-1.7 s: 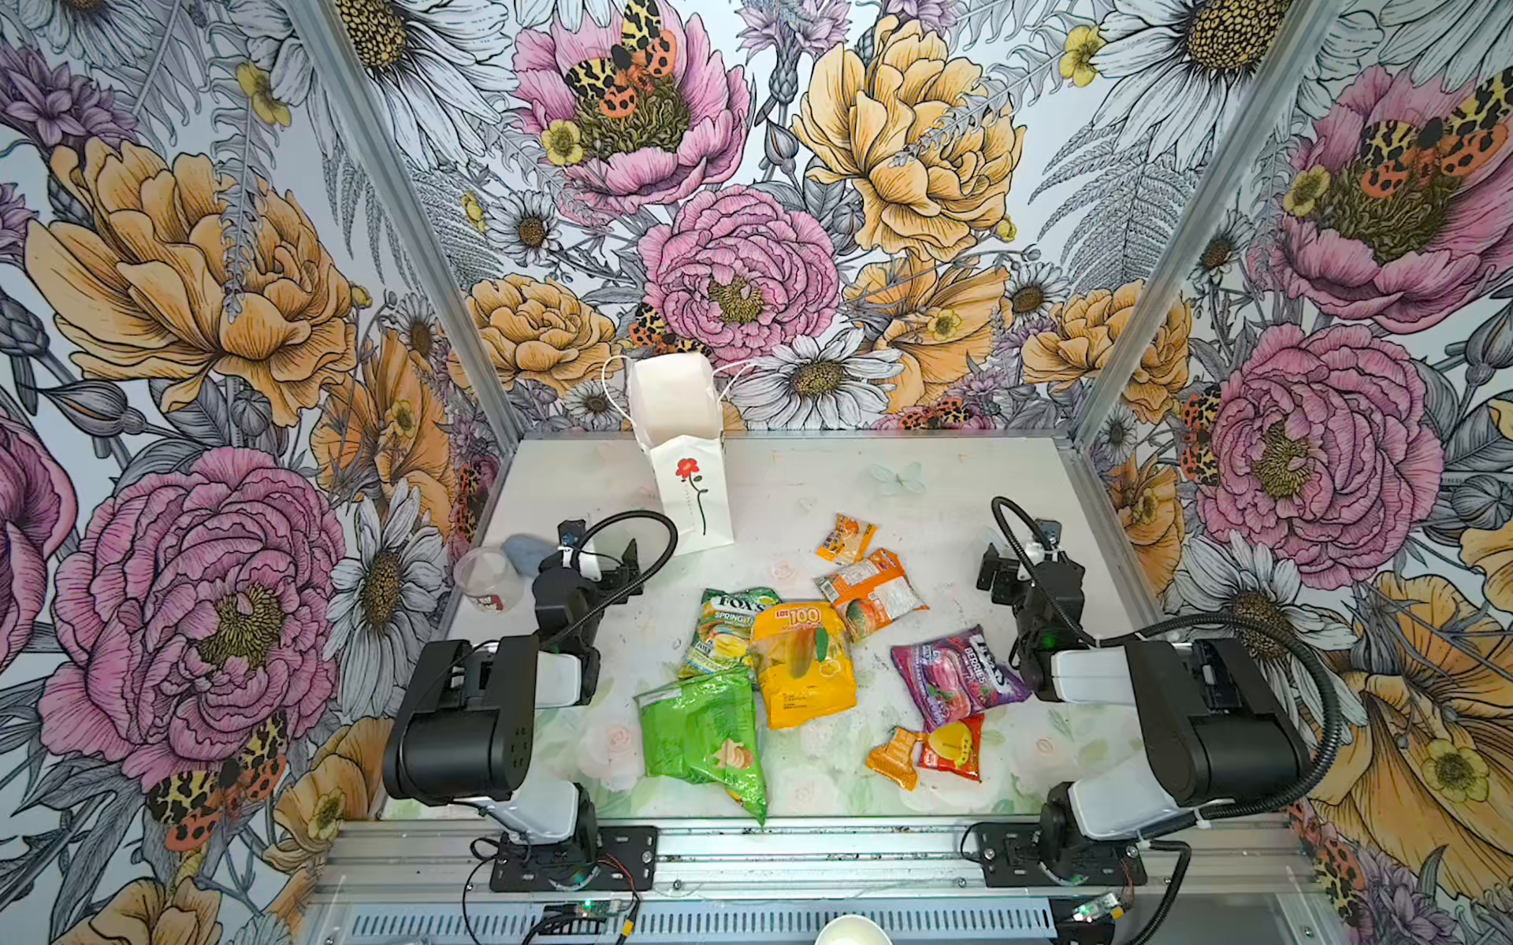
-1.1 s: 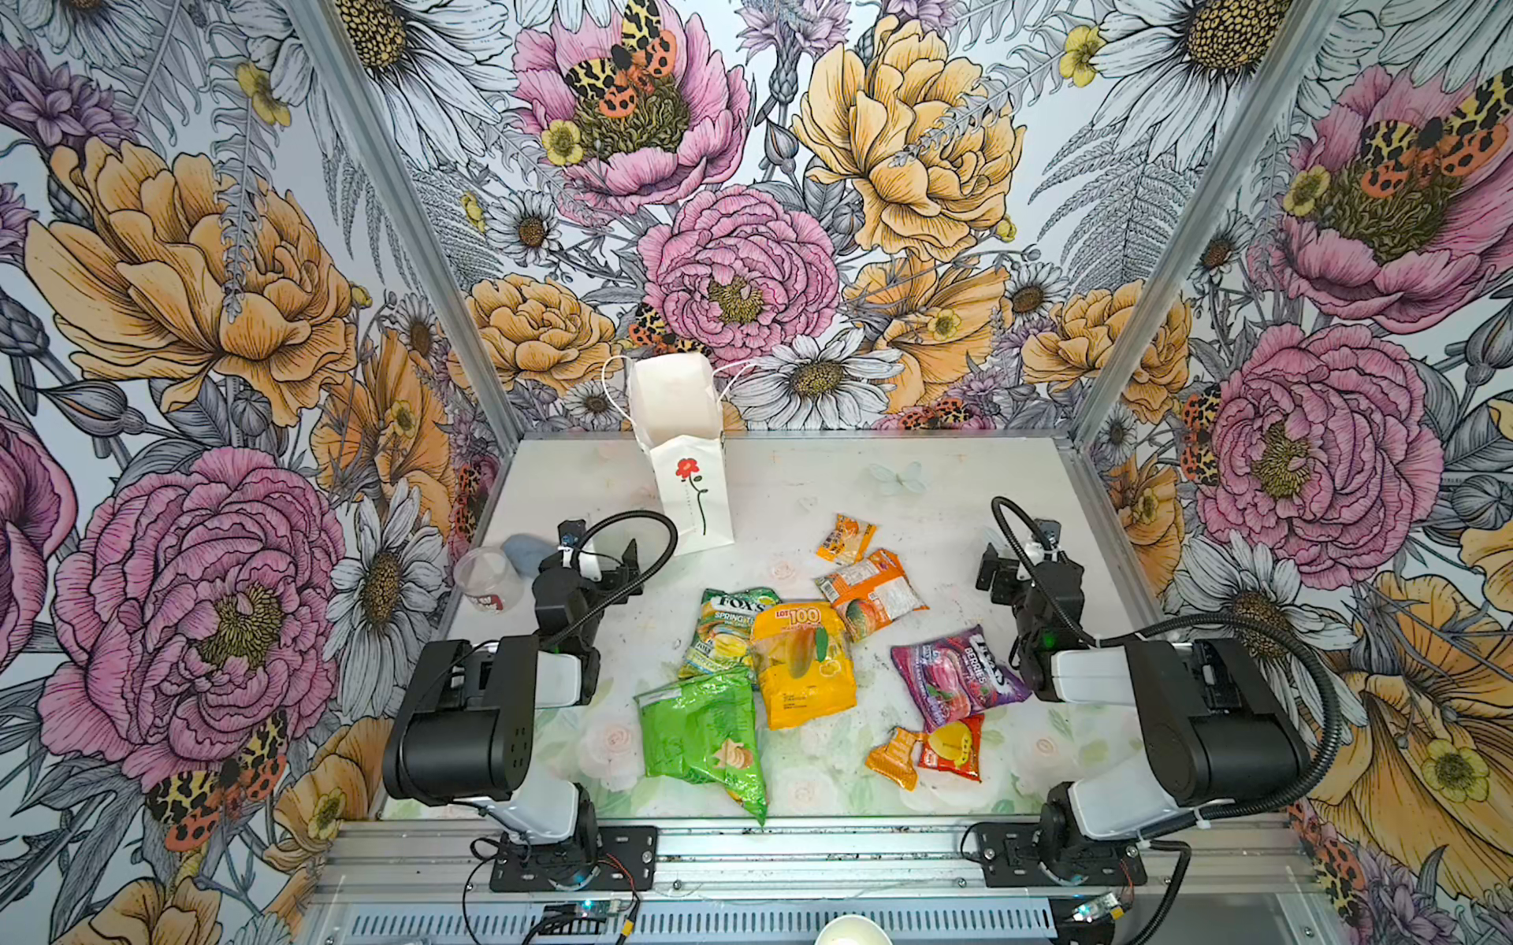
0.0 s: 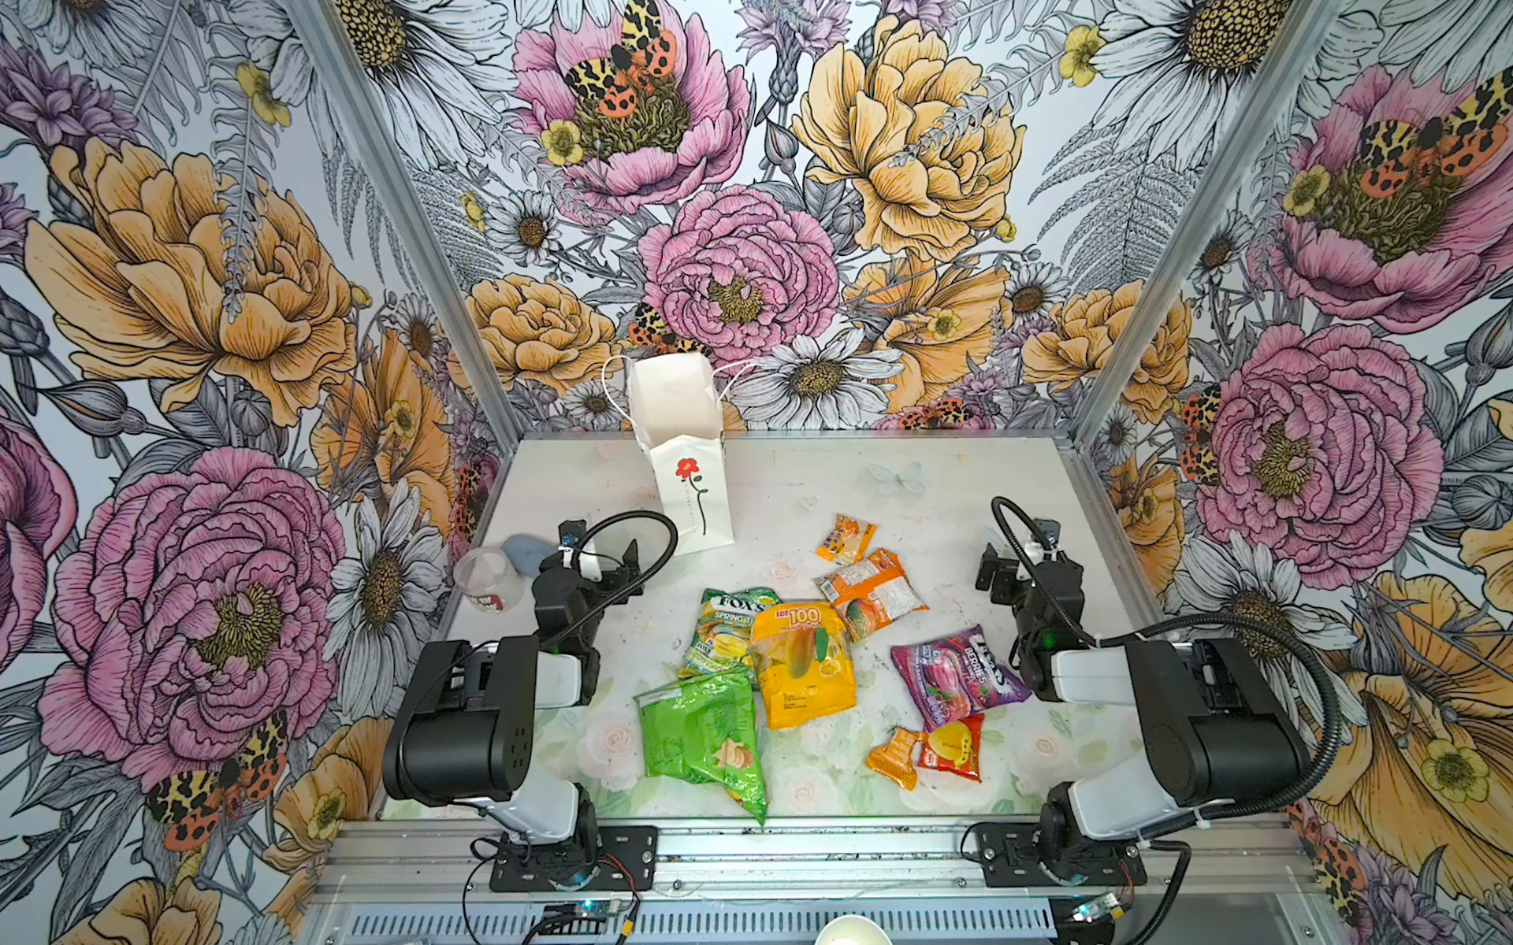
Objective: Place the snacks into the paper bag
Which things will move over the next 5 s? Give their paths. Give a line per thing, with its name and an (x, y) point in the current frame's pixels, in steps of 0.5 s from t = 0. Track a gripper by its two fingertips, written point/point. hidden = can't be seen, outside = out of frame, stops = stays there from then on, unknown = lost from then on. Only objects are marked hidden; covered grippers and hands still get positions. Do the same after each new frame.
white paper bag with red flower: (683, 449) (683, 449) (683, 449) (683, 449) (683, 449) (683, 449) (681, 449) (670, 451) (646, 469) (612, 493) (592, 495)
robot's left gripper: (579, 546)/(636, 544) (568, 546)/(636, 541) (521, 524)/(575, 483) (504, 520)/(551, 476) (611, 470)/(663, 436) (617, 441)/(655, 414) (627, 440)/(642, 431) (631, 434)/(632, 433) (600, 454)/(601, 453) (556, 486)/(558, 485) (545, 498)/(546, 497)
robot's right gripper: (990, 547)/(1052, 555) (990, 538)/(1055, 541) (1035, 500)/(1102, 519) (1015, 516)/(1066, 537) (993, 520)/(1043, 537) (985, 528)/(1036, 544) (962, 530)/(1013, 546) (947, 542)/(1000, 556) (873, 591)/(927, 595) (727, 685)/(776, 671) (722, 699)/(762, 692)

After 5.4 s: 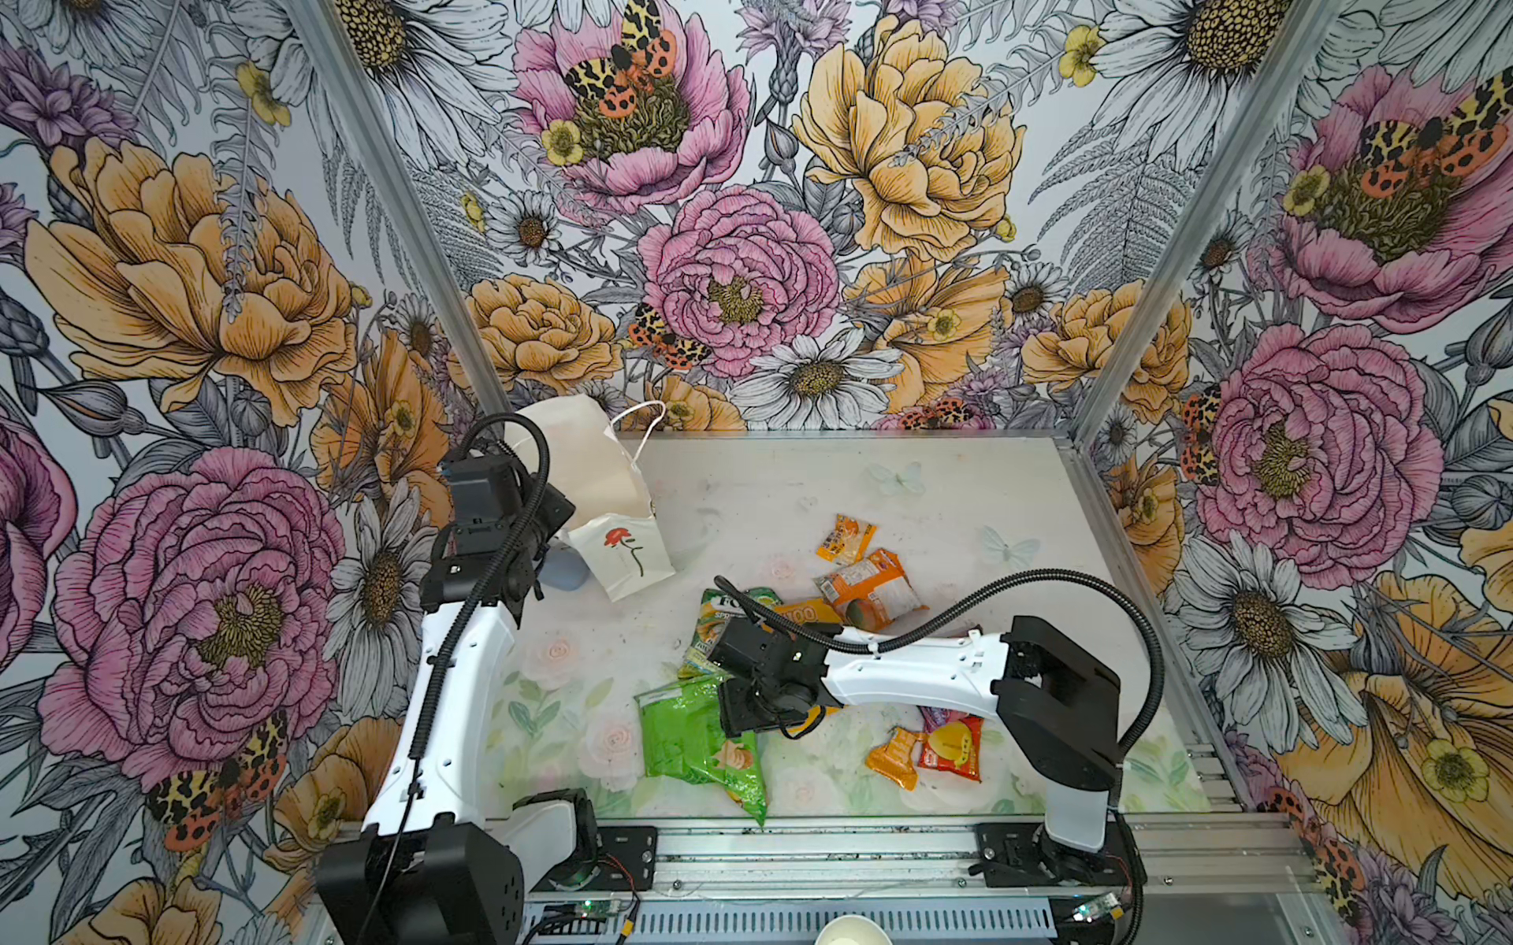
white paper bag with red flower: (596, 494) (596, 492) (624, 498) (670, 495) (707, 490) (740, 497) (771, 504) (780, 510) (778, 510) (779, 504) (777, 493)
large green chip bag: (707, 735) (715, 728) (773, 649) (835, 594) (878, 487) (826, 427) (778, 374) (774, 425) (790, 425) (800, 455) (800, 466)
robot's left gripper: (548, 498)/(548, 497) (550, 498)/(551, 496) (578, 500)/(579, 499) (638, 492)/(639, 491) (664, 481)/(666, 481) (690, 471)/(691, 470) (731, 474)/(732, 474) (753, 485)/(754, 484) (749, 481)/(750, 480) (731, 479)/(732, 479) (735, 471)/(736, 470)
robot's right gripper: (724, 721)/(764, 715) (739, 714)/(743, 713) (803, 617)/(805, 617) (861, 562)/(863, 562) (901, 469)/(903, 469) (841, 355)/(843, 355) (790, 352)/(792, 352) (779, 410)/(780, 410) (804, 411)/(806, 412) (811, 478)/(813, 478) (823, 483)/(825, 483)

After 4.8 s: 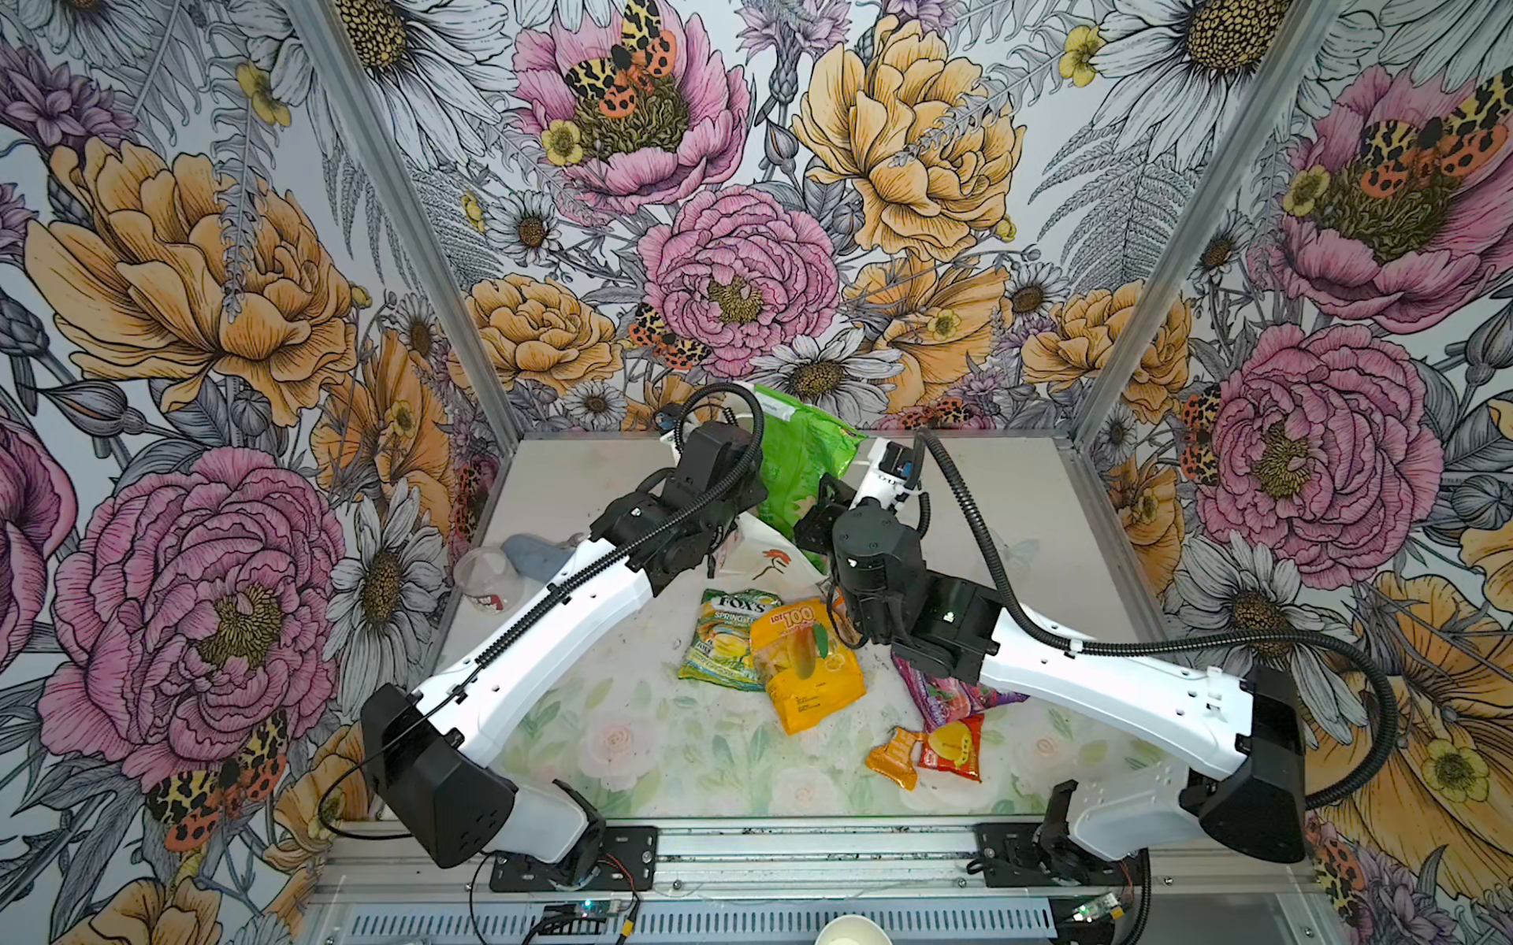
white paper bag with red flower: (778, 498) (771, 490) (755, 485) (669, 497) (664, 541) (657, 543) (645, 539) (636, 542) (627, 544) stops
large green chip bag: (801, 468) (786, 470) (757, 478) (669, 487) (664, 532) (660, 532) (649, 529) (638, 532) stops
yellow mango snack pouch: (809, 664) (809, 664) (809, 664) (809, 664) (808, 664) (804, 664) (758, 685) stops
robot's left gripper: (732, 472)/(733, 471) (737, 474)/(738, 473) (728, 462)/(729, 461) (638, 467)/(639, 467) (615, 518)/(617, 517) (615, 524)/(617, 523) (616, 524)/(618, 523) (604, 526)/(605, 526) (581, 532)/(582, 531) stops
robot's right gripper: (825, 478)/(827, 478) (805, 491)/(819, 495) (821, 485)/(845, 490) (856, 503)/(898, 505) (829, 625)/(876, 630) (812, 666)/(862, 673) (755, 708)/(800, 702) (787, 653)/(826, 625) (758, 616)/(780, 581) (752, 648)/(766, 615) (769, 641)/(772, 634)

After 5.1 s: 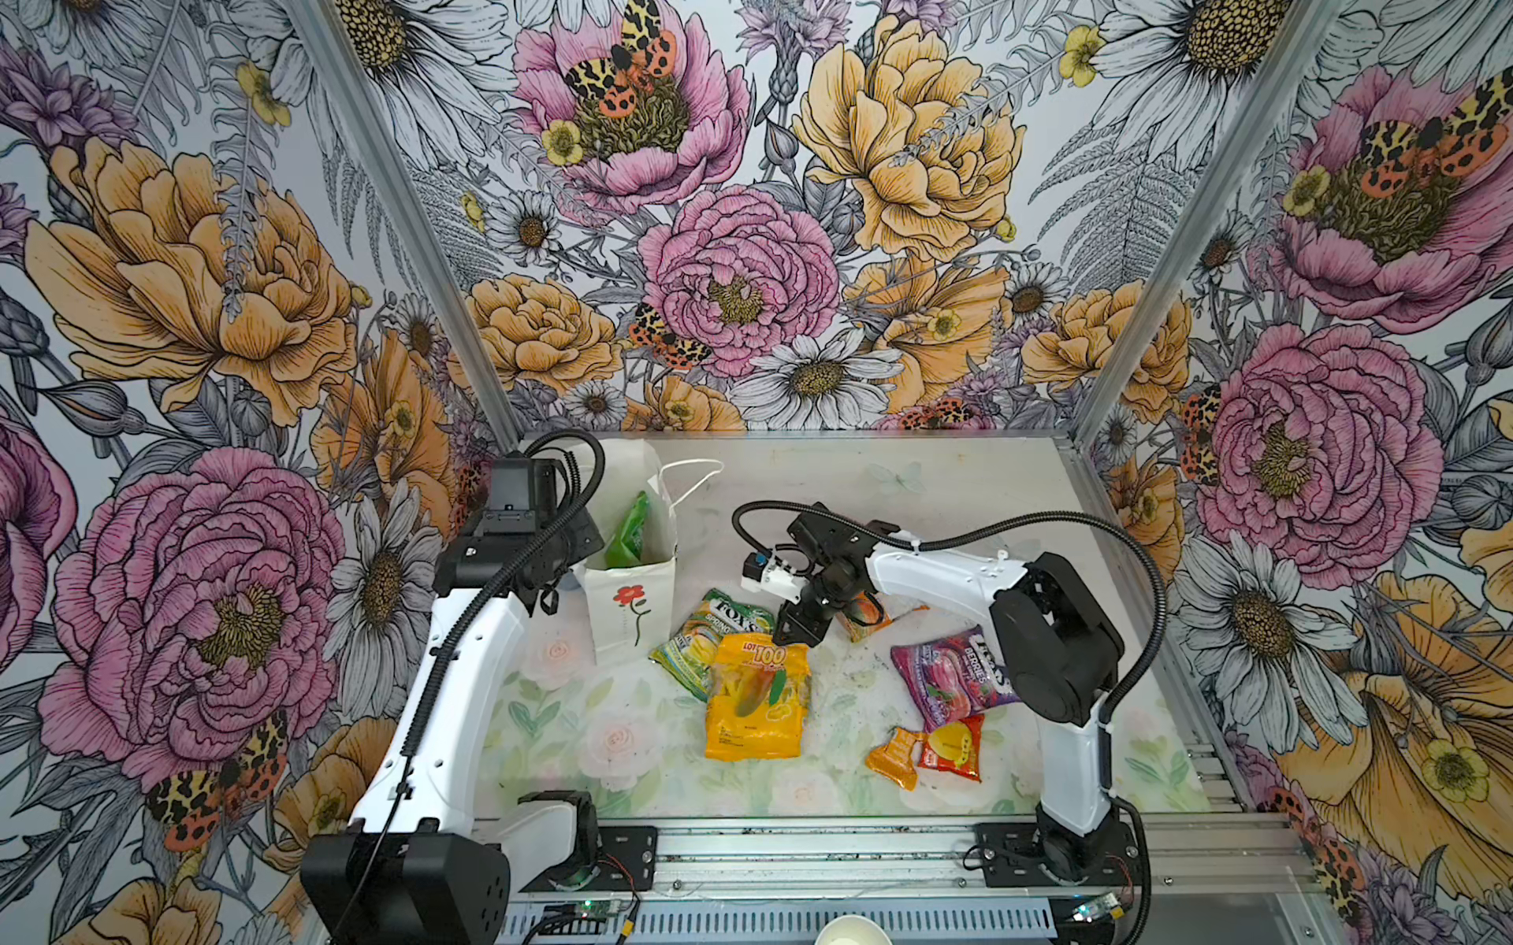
white paper bag with red flower: (622, 546) (625, 545) (637, 542) (654, 536) (659, 534) (660, 534) (660, 534) (662, 534) (695, 543) (712, 550) (713, 553)
large green chip bag: (627, 536) (630, 535) (641, 531) (654, 526) (659, 525) (660, 524) (660, 524) (662, 524) (702, 529) (723, 543) (728, 548)
yellow mango snack pouch: (759, 697) (775, 678) (817, 619) (847, 611) (853, 614) (849, 619) (849, 624) (844, 626) (882, 600) (912, 508) (803, 511)
robot's left gripper: (574, 535)/(575, 534) (576, 534)/(578, 533) (600, 523)/(601, 522) (631, 519)/(633, 518) (633, 519)/(635, 519) (631, 519)/(632, 518) (631, 519)/(632, 518) (636, 519)/(637, 519) (684, 523)/(685, 523) (707, 526)/(709, 526) (712, 522)/(713, 522)
robot's right gripper: (775, 643)/(778, 638) (800, 641)/(801, 640) (846, 590)/(848, 590) (866, 587)/(868, 587) (885, 593)/(887, 593) (898, 619)/(899, 620) (884, 621)/(911, 628) (881, 632)/(889, 633) (903, 604)/(904, 605) (922, 494)/(923, 495) (797, 504)/(799, 504)

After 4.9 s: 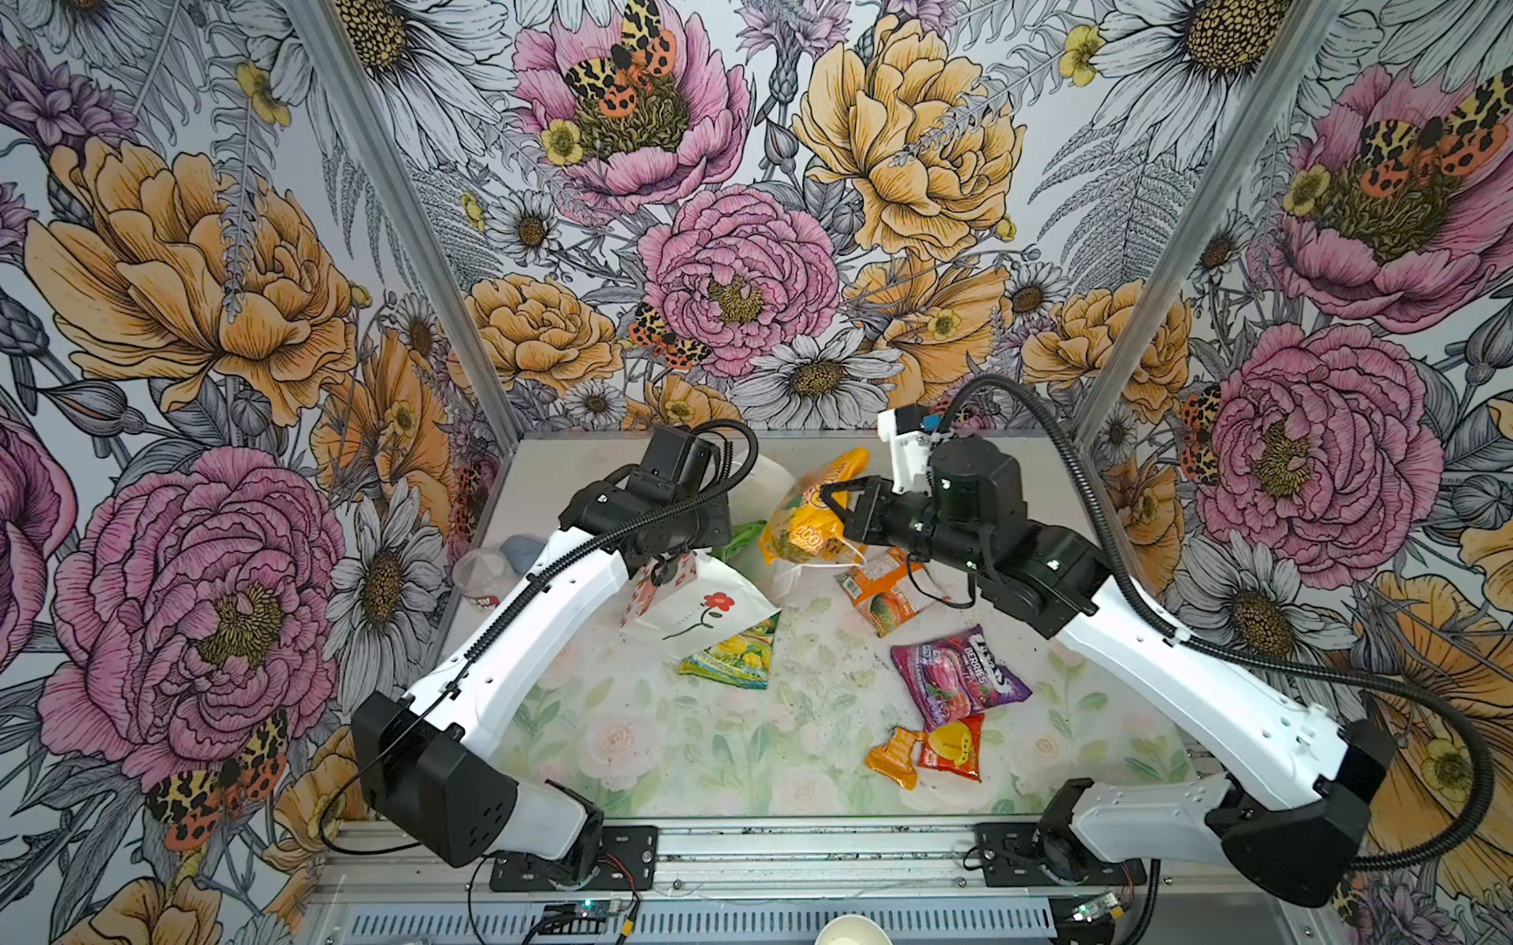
white paper bag with red flower: (714, 553) (712, 553) (706, 556) (703, 558) (701, 551) (702, 559) (704, 562) (699, 560) (690, 557) (667, 558) (667, 562)
large green chip bag: (728, 548) hidden hidden hidden hidden hidden (723, 591) (718, 582) (709, 569) (692, 562) (690, 558)
yellow mango snack pouch: (816, 510) (768, 512) (738, 527) (726, 529) (712, 528) (717, 550) (711, 558) (694, 555) (675, 553) (652, 560) (650, 562)
robot's left gripper: (712, 522)/(713, 522) (711, 521)/(713, 521) (692, 524)/(694, 524) (698, 531)/(700, 530) (681, 520)/(682, 519) (680, 527)/(681, 527) (692, 532)/(693, 531) (688, 531)/(690, 531) (653, 527)/(655, 527) (627, 537)/(629, 536) (621, 543)/(622, 543)
robot's right gripper: (825, 490)/(826, 490) (765, 501)/(765, 501) (725, 519)/(726, 519) (723, 527)/(724, 527) (699, 511)/(700, 511) (733, 549)/(735, 549) (712, 548)/(713, 548) (697, 547)/(711, 547) (710, 489)/(754, 486) (882, 541)/(930, 552) (793, 631)/(835, 642)

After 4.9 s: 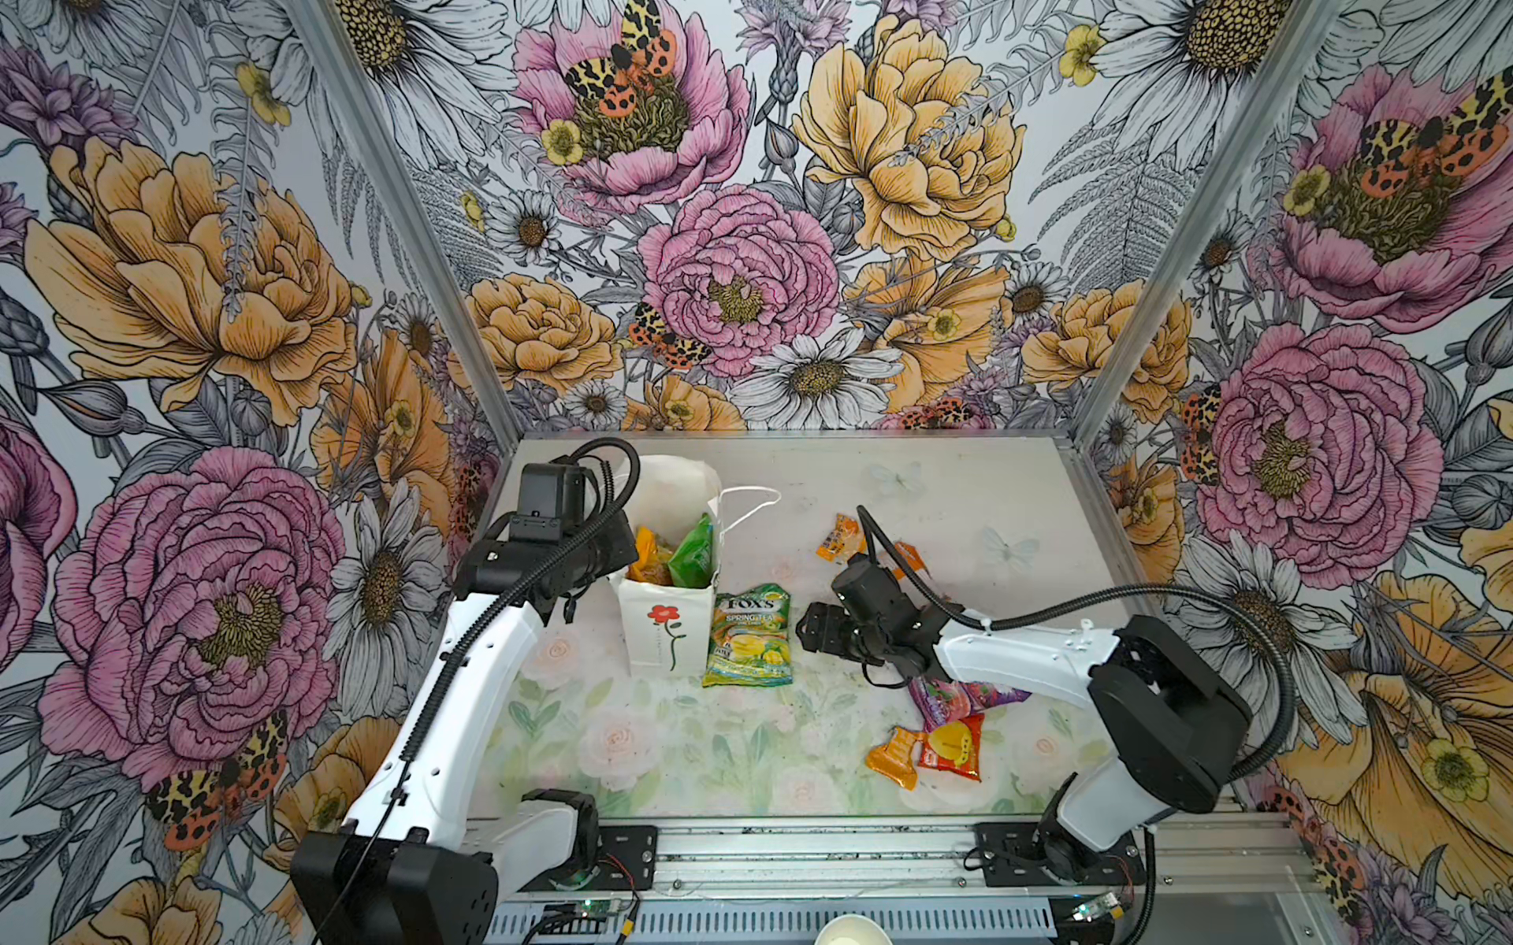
green and yellow Fox's candy bag: (749, 638) (745, 639) (746, 640) (779, 625) (832, 567) (846, 451) (786, 479) (726, 506) (699, 528) (693, 542) (686, 546)
robot's right gripper: (799, 627)/(843, 638) (752, 624)/(786, 633) (760, 631)/(762, 632) (785, 621)/(787, 621) (846, 559)/(848, 559) (864, 445)/(866, 446) (760, 431)/(764, 431) (711, 497)/(714, 497) (698, 521)/(701, 521) (675, 528)/(678, 529) (660, 536)/(663, 537)

